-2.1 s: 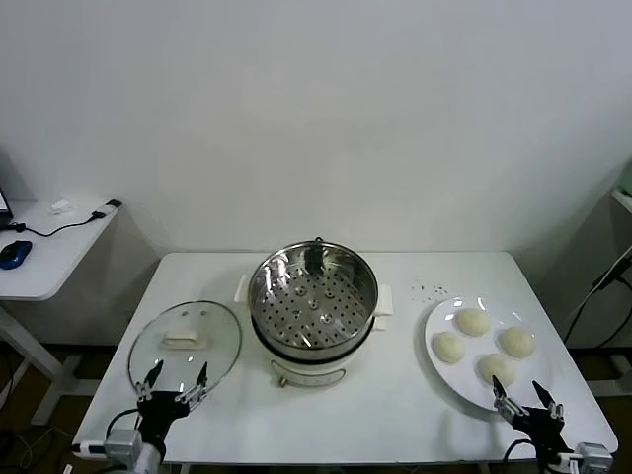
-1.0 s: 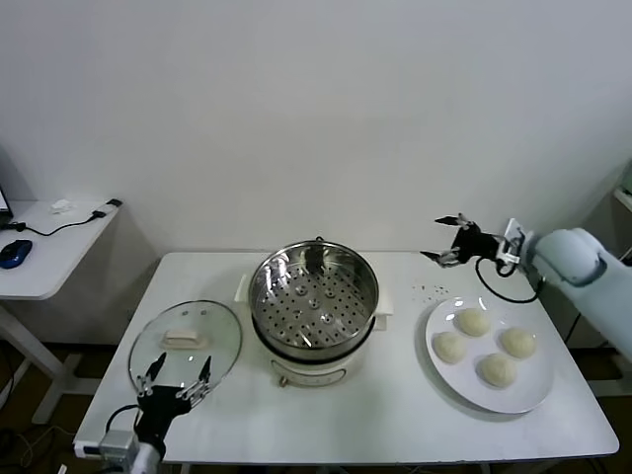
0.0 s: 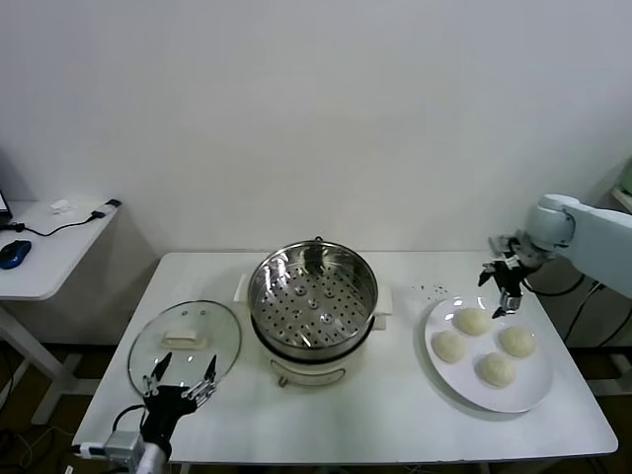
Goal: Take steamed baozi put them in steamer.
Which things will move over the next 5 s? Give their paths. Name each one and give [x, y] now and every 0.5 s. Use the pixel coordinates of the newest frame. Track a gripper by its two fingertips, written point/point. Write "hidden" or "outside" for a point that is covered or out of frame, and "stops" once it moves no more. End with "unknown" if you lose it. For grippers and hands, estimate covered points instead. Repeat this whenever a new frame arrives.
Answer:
white baozi: [472, 322] [472, 322] [468, 319] [442, 284] [401, 228] [318, 228] [312, 251] [323, 270] [320, 276] [314, 276] [314, 276]
robot's left gripper: [169, 350]/[212, 352] [169, 358]/[213, 359] [172, 361]/[215, 363] [172, 358]/[215, 360] [174, 350]/[218, 352] [171, 341]/[215, 343] [169, 341]/[213, 342] [165, 340]/[211, 342] [164, 336]/[210, 337] [166, 333]/[212, 334] [168, 328]/[213, 330]
robot's right gripper: [485, 293]/[497, 325] [475, 305]/[483, 337] [465, 308]/[470, 333] [463, 298]/[468, 318] [374, 213]/[386, 233] [291, 242]/[316, 253] [307, 267]/[331, 272] [313, 278]/[336, 283] [306, 277]/[331, 283] [300, 263]/[334, 276] [381, 213]/[404, 245]

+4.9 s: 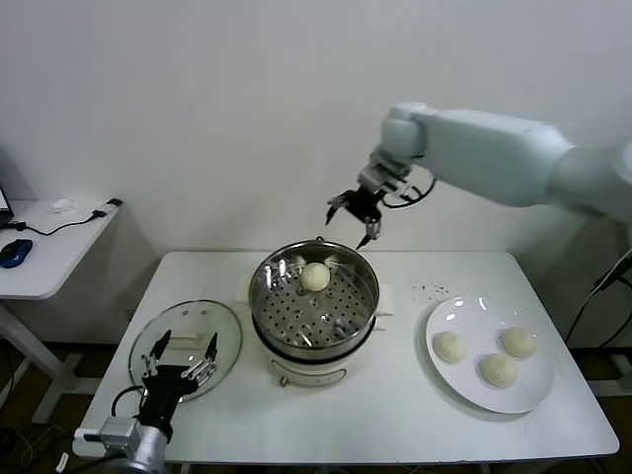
white baozi: [448, 347] [448, 347] [448, 347] [448, 347] [447, 346] [417, 308] [387, 271] [357, 234] [283, 264] [279, 289] [279, 298]
robot's right gripper: [355, 215]/[381, 244] [462, 264]/[474, 301] [478, 314]/[485, 352] [464, 326]/[469, 361] [450, 329]/[453, 363] [450, 332]/[453, 360] [438, 287]/[442, 315] [344, 222]/[345, 252] [286, 255]/[287, 285] [283, 276]/[284, 305] [281, 282]/[282, 314]

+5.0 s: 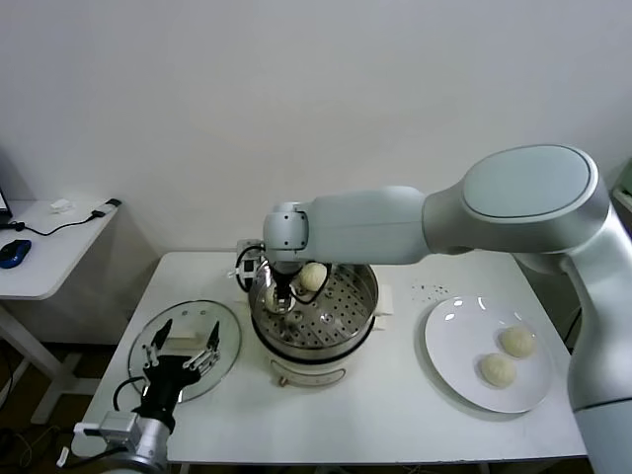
white baozi: [497, 369] [497, 369] [497, 369] [497, 369] [497, 369] [497, 369] [496, 369] [496, 367] [477, 314] [413, 256] [336, 262]
robot's left gripper: [168, 318]/[215, 319] [169, 316]/[215, 318] [168, 316]/[213, 318] [166, 316]/[211, 317] [169, 318]/[213, 319] [169, 318]/[213, 319] [170, 315]/[214, 316] [170, 315]/[215, 316] [169, 311]/[214, 312] [165, 306]/[211, 307] [163, 305]/[208, 307]
robot's right gripper: [281, 282]/[282, 314] [287, 264]/[290, 300] [397, 250]/[407, 288] [494, 313]/[508, 353] [515, 351]/[527, 391] [505, 349]/[515, 387] [497, 353]/[506, 391] [496, 355]/[504, 388] [478, 309]/[487, 341] [397, 226]/[418, 257] [310, 264]/[346, 279]

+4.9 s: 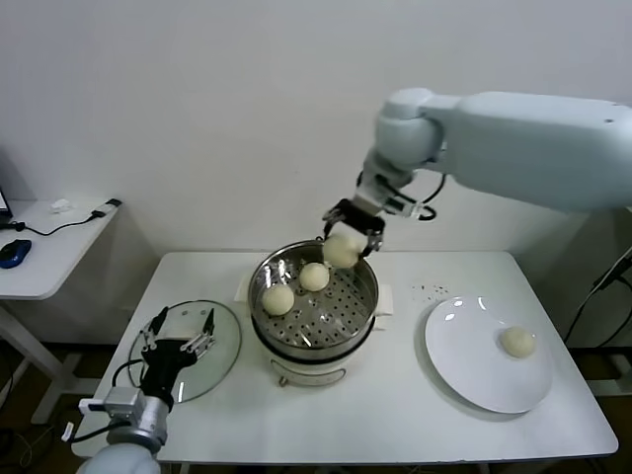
white baozi: [341, 251] [315, 307] [311, 332] stops
white baozi: [516, 342] [516, 342] [516, 342] [516, 342] [516, 342] [516, 342] [516, 342] [516, 342] [516, 342] [515, 341] [468, 288]
robot's right gripper: [321, 249]/[355, 267] [299, 307]/[336, 315] [297, 334]/[332, 339] [290, 325]/[330, 333] [338, 267]/[374, 288] [465, 258]/[489, 293] [521, 306]/[536, 343] [524, 322]/[536, 357] [518, 327]/[528, 361] [519, 329]/[526, 356] [490, 287]/[495, 314]

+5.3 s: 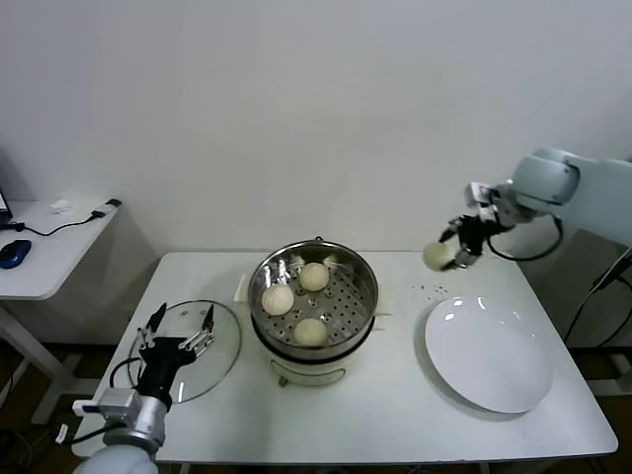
white baozi: [439, 256] [406, 272] [372, 288] [344, 302] stops
robot's left gripper: [162, 302]/[209, 303] [164, 300]/[210, 301] [163, 301]/[209, 301] [160, 302]/[207, 302] [159, 301]/[206, 302] [148, 299]/[196, 300] [140, 292]/[189, 295] [136, 290]/[185, 294] [118, 286]/[167, 297] [131, 312]/[156, 330] [155, 327]/[170, 346]
robot's right gripper: [436, 244]/[439, 272] [362, 249]/[364, 277] [350, 282]/[350, 309] [349, 289]/[350, 318] [342, 270]/[342, 305] [359, 185]/[341, 215] [440, 177]/[408, 197] [492, 257]/[454, 262] [518, 345]/[477, 340] [530, 357]/[487, 348] [537, 360]/[493, 350]

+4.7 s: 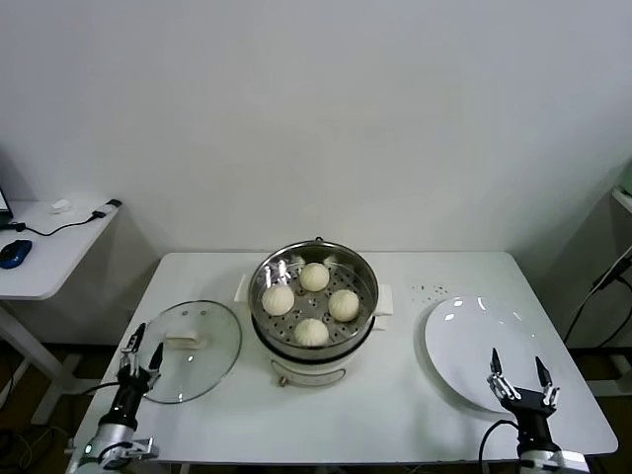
glass lid with white handle: [185, 352] [185, 352] [185, 352] [185, 352] [177, 346] [161, 327] [153, 293] [212, 279] [253, 278] [282, 285] [310, 293]
robot's left gripper: [143, 321]/[162, 340] [160, 325]/[173, 344] [170, 313]/[180, 334] [174, 321]/[178, 332] [176, 323]/[176, 325] [147, 306]/[148, 308] [129, 257]/[131, 259] [191, 240]/[193, 242] [256, 238]/[257, 240] [303, 247]/[304, 250] [311, 259]/[312, 261]
robot's right gripper: [532, 359]/[489, 350] [541, 362]/[496, 352] [551, 368]/[505, 357] [556, 370]/[509, 358] [560, 372]/[513, 360] [566, 375]/[518, 363] [565, 375]/[517, 363] [548, 367]/[500, 357] [547, 369]/[500, 359] [555, 373]/[507, 361] [566, 378]/[517, 364]

